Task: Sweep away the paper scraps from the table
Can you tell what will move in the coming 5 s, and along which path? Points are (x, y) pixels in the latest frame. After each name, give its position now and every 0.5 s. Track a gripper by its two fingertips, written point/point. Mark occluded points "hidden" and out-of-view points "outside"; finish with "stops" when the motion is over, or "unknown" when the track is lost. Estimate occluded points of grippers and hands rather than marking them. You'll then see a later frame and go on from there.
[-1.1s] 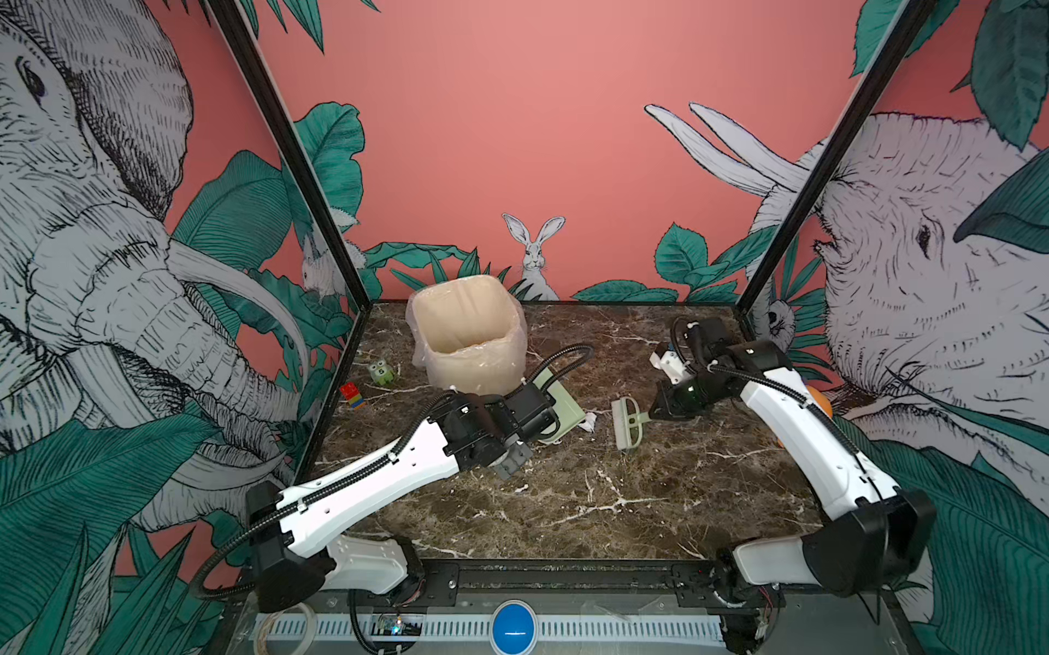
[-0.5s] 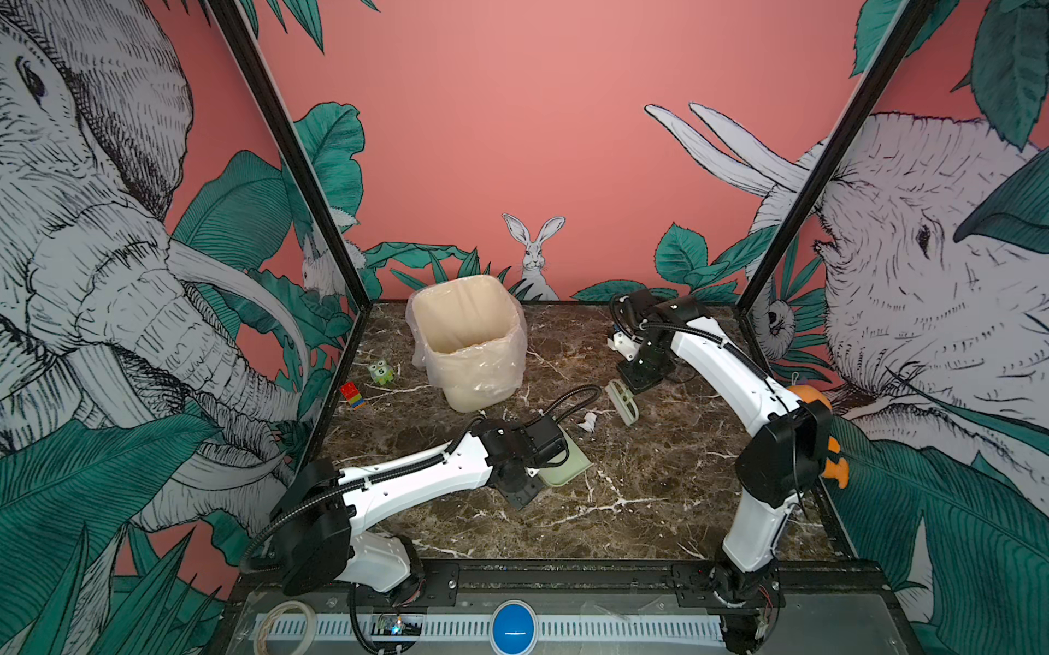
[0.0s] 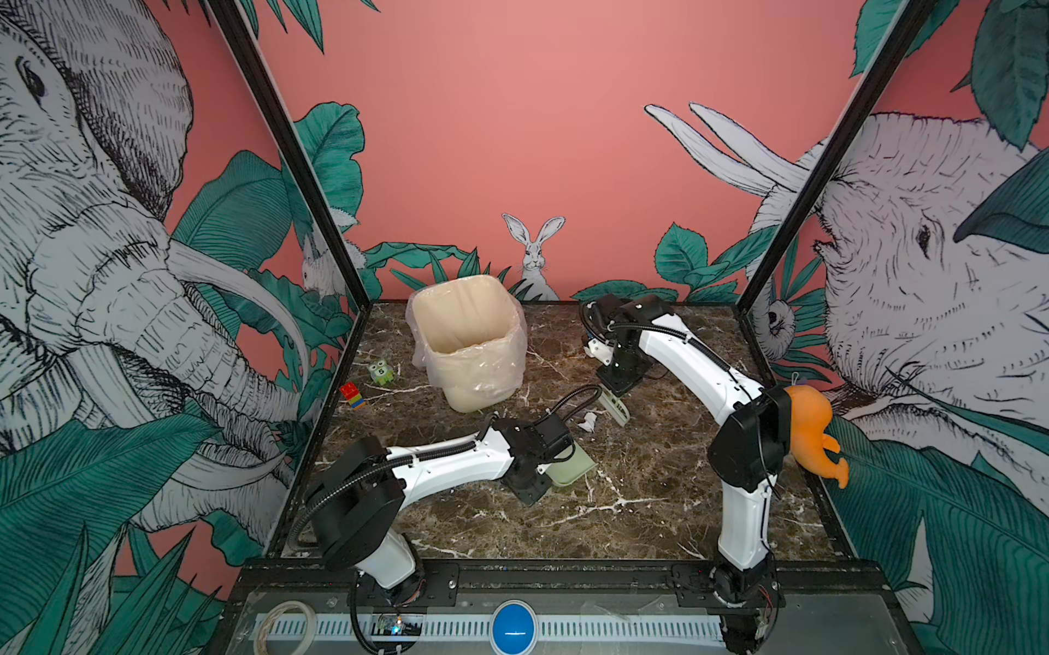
green dustpan: (566, 463) (567, 462) (568, 462) (568, 461) (569, 459) (566, 449) (558, 418) (529, 383) (485, 351) (455, 329) (454, 317)
green hand brush: (615, 403) (612, 408) (607, 415) (595, 429) (598, 425) (612, 418) (624, 426) stops
white paper scraps: (588, 421) (588, 421) (587, 424) (580, 442) (575, 454) (571, 448) (557, 420) (528, 392) (488, 364) (455, 337) (454, 326)
robot's left gripper: (524, 485)/(529, 490) (529, 482)/(533, 487) (529, 482)/(534, 486) (528, 483)/(533, 487) (531, 482)/(536, 486) (529, 473)/(534, 477) (517, 454)/(523, 459) (491, 429)/(498, 433) (447, 398)/(455, 401) (422, 375)/(430, 377) (409, 352)/(417, 355)
robot's right gripper: (619, 391)/(620, 391) (616, 396)/(616, 395) (610, 403)/(610, 402) (594, 428)/(594, 427) (597, 417)/(598, 416) (628, 405)/(629, 404) (639, 421)/(640, 421) stops

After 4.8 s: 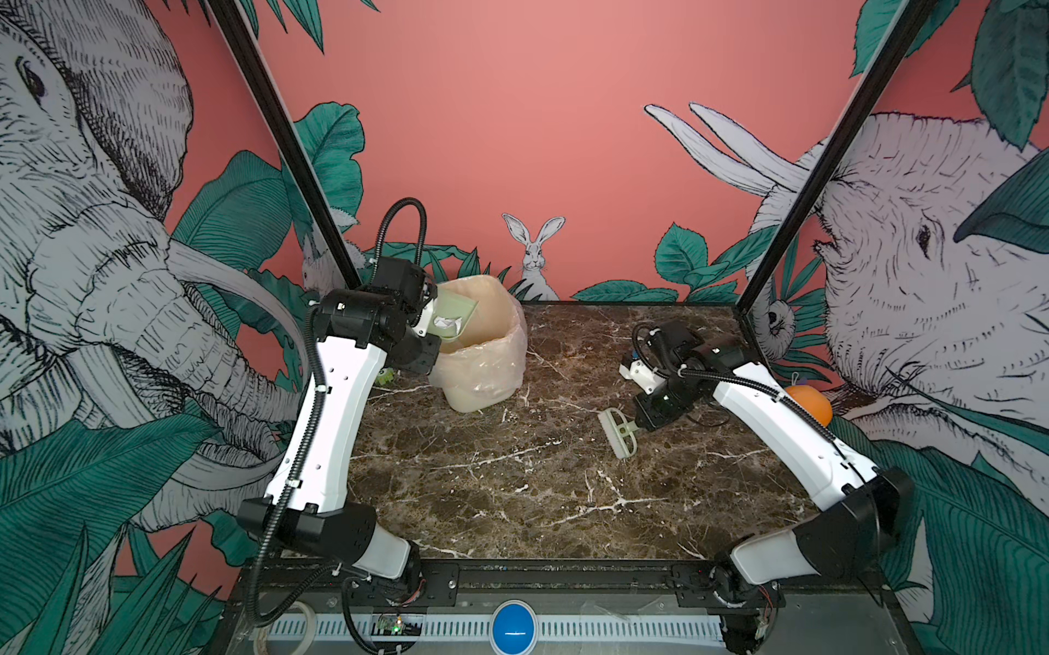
green dustpan: (448, 318) (462, 316) (461, 305) (448, 290) (534, 310) (577, 362) (584, 411) (582, 432) stops
green hand brush: (624, 431) (624, 434) (623, 437) (621, 437) (639, 418) (649, 405) (649, 412) (646, 431) stops
robot's left gripper: (414, 359)/(422, 361) (417, 343)/(424, 348) (411, 332)/(414, 338) (403, 307)/(405, 314) (457, 308)/(463, 314) (543, 403)/(548, 408) (552, 444)/(558, 448) (544, 453)/(561, 464) (499, 417)/(536, 436) (414, 403)/(457, 411) (400, 395)/(439, 397)
robot's right gripper: (638, 423)/(639, 423) (638, 426)/(639, 426) (638, 428)/(639, 427) (636, 428)/(637, 428) (647, 418)/(648, 417) (674, 404)/(675, 404) (665, 419)/(666, 420) (668, 430)/(685, 443) (679, 409)/(717, 422) (676, 391)/(716, 392) (666, 392)/(704, 389)

